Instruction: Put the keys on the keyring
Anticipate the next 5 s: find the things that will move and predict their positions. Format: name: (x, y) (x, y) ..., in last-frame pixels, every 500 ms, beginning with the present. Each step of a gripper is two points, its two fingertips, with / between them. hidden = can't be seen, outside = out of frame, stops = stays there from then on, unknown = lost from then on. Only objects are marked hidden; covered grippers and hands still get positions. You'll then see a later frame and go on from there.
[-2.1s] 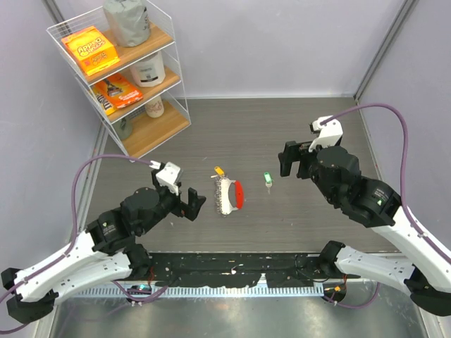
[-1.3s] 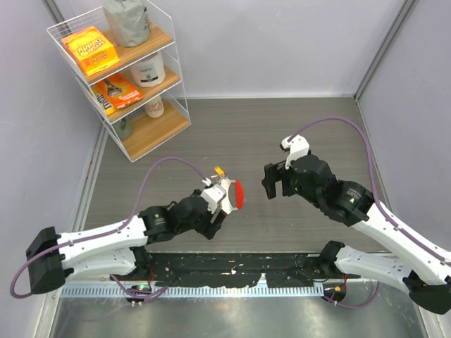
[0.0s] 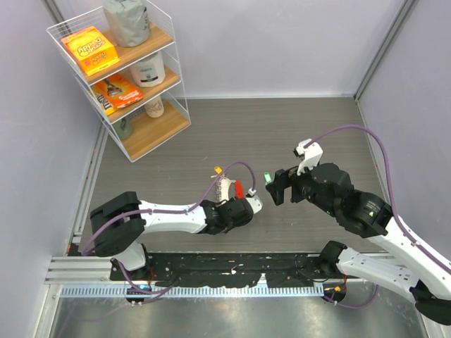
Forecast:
metal keyring holder with red handle: (228, 194) (228, 194) (228, 194) (228, 194) (228, 194) (224, 191) (216, 191) (219, 208) (226, 231) (227, 239) (231, 240)
robot's left gripper: (224, 212)/(228, 219) (225, 210)/(229, 217) (226, 209)/(230, 215) (225, 209)/(229, 215) (223, 210)/(226, 215) (221, 208)/(223, 211) (220, 209)/(220, 209) (226, 209)/(226, 209) (222, 215)/(222, 215) (223, 223)/(223, 223) (224, 228)/(224, 228)
robot's right gripper: (268, 186)/(291, 176) (269, 189)/(292, 178) (269, 190)/(291, 178) (268, 190)/(291, 178) (268, 190)/(291, 178) (269, 190)/(291, 179) (269, 190)/(291, 179) (273, 193)/(294, 180) (269, 207)/(285, 190) (265, 221)/(273, 199) (251, 233)/(256, 211)

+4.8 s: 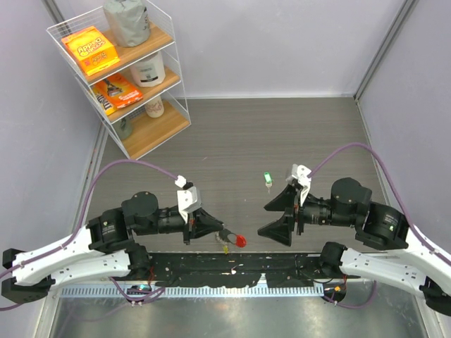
metal keyring holder with red handle: (230, 239) (231, 241) (230, 246) (229, 248) (228, 249) (226, 253) (230, 251) (233, 244) (232, 243) (231, 245) (233, 247)
robot's left gripper: (223, 226)/(223, 226) (224, 231)/(224, 231) (224, 233)/(224, 233) (224, 234)/(224, 234) (224, 235)/(224, 235) (223, 236)/(223, 236) (226, 233)/(226, 239) (219, 220)/(219, 236) (228, 225)/(228, 230) (229, 228)/(229, 228) (229, 233)/(229, 233)
robot's right gripper: (258, 231)/(263, 208) (243, 235)/(246, 215) (233, 240)/(234, 221) (227, 240)/(228, 225) (224, 240)/(224, 231) (225, 238)/(225, 238) (228, 239)/(228, 239) (234, 234)/(234, 234) (230, 229)/(230, 229) (230, 227)/(230, 227) (235, 233)/(236, 214)

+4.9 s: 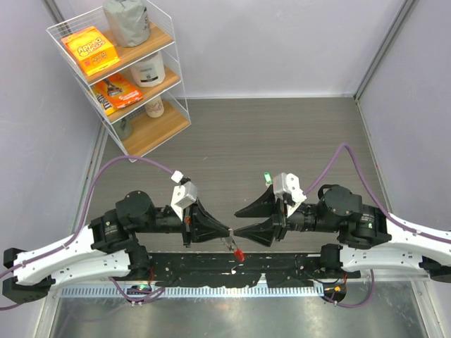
metal keyring holder with red handle: (233, 246) (230, 251) (229, 253) (231, 254) (234, 246) (242, 240) (258, 225) (283, 206) (297, 201) (303, 197) (299, 196)
robot's left gripper: (229, 232)/(229, 232) (231, 235)/(231, 235) (230, 238)/(230, 238) (230, 238)/(230, 238) (230, 234)/(230, 240) (221, 216)/(222, 231) (234, 215)/(236, 229) (246, 197)/(253, 208) (253, 175)/(266, 184) (269, 162)/(278, 174) (268, 170)/(275, 184)
robot's right gripper: (234, 231)/(235, 214) (234, 241)/(235, 220) (235, 243)/(235, 222) (232, 238)/(233, 229) (234, 233)/(234, 233) (244, 224)/(244, 224) (258, 211)/(258, 210) (291, 186)/(291, 186) (310, 177)/(310, 177) (311, 179)/(311, 179) (308, 180)/(308, 180)

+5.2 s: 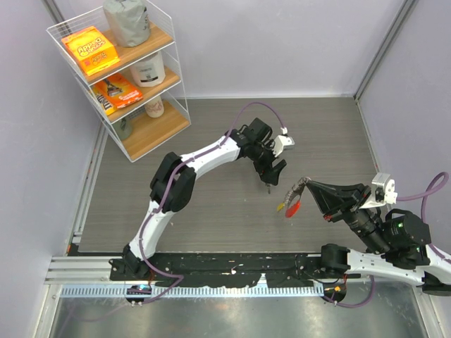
metal keyring holder with red handle: (293, 198) (297, 202) (302, 198) (302, 199) (303, 202) (306, 201) (303, 202) (301, 207) (285, 214) (269, 221) (259, 232)
key with green tag: (268, 181) (268, 181) (268, 181) (268, 181) (268, 181) (266, 185) (266, 188) (260, 190) (260, 179) (252, 192) (242, 220)
robot's left gripper: (271, 170)/(277, 184) (272, 173)/(278, 186) (272, 173)/(278, 185) (273, 175)/(280, 187) (274, 178)/(280, 187) (273, 183)/(276, 188) (274, 187)/(274, 187) (268, 184)/(268, 184) (262, 170)/(262, 171) (254, 179)/(254, 179) (243, 213)/(243, 213)
robot's right gripper: (306, 181)/(306, 181) (306, 182)/(306, 182) (308, 182)/(308, 182) (312, 184)/(312, 184) (315, 185)/(315, 185) (315, 185)/(315, 185) (314, 186)/(314, 186) (313, 188)/(313, 188) (290, 198)/(290, 198) (277, 203)/(277, 203) (267, 214)/(267, 213)

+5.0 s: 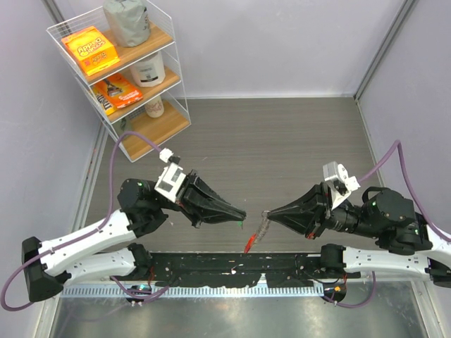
metal keyring holder with red handle: (258, 232) (259, 225) (260, 218) (260, 212) (261, 212) (257, 215) (260, 217) (258, 216) (259, 219) (261, 221) (258, 224)
key with green tag: (242, 222) (244, 227) (250, 216) (254, 213) (256, 209) (256, 208) (255, 208) (254, 209) (255, 208) (254, 210) (255, 213)
robot's left gripper: (243, 215)/(243, 215) (248, 218)/(248, 218) (253, 207)/(253, 207) (260, 205)/(260, 205) (261, 201)/(261, 201) (261, 200)/(261, 200) (260, 199)/(260, 199) (259, 198)/(259, 199) (259, 197)/(259, 197) (259, 200)/(259, 201) (259, 201)/(259, 201)
robot's right gripper: (266, 214)/(266, 214) (264, 208)/(265, 208) (263, 200)/(263, 200) (265, 193)/(265, 193) (265, 192)/(266, 192) (259, 194)/(259, 194) (260, 195)/(260, 195) (261, 196)/(261, 196) (260, 198)/(260, 198) (263, 202)/(263, 202) (264, 204)/(264, 204)

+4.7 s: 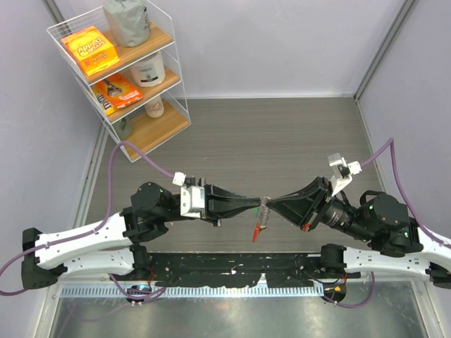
metal keyring holder with red handle: (261, 220) (256, 227) (250, 245) (240, 271) (231, 283) (239, 289) (252, 282) (265, 267) (263, 247) (249, 228) (240, 229)
key with green tag: (256, 210) (255, 215) (254, 218) hidden (226, 266) (234, 269) (248, 261) (262, 242) (267, 223) (259, 207) (249, 202)
robot's left gripper: (259, 201)/(259, 201) (258, 201)/(258, 201) (257, 226)/(257, 226) (242, 255)/(242, 255) (236, 264)/(236, 264) (253, 240)/(247, 254) (246, 197)/(248, 215) (204, 195)/(206, 206) (225, 205)/(225, 217) (235, 202)/(234, 217) (238, 204)/(237, 219)
robot's right gripper: (265, 202)/(265, 202) (261, 208)/(261, 208) (253, 226)/(253, 226) (239, 254)/(239, 254) (231, 271)/(231, 271) (237, 275)/(237, 275) (251, 268)/(251, 267) (264, 248)/(264, 248) (265, 229)/(265, 229) (252, 211)/(252, 210) (241, 207)/(241, 206)

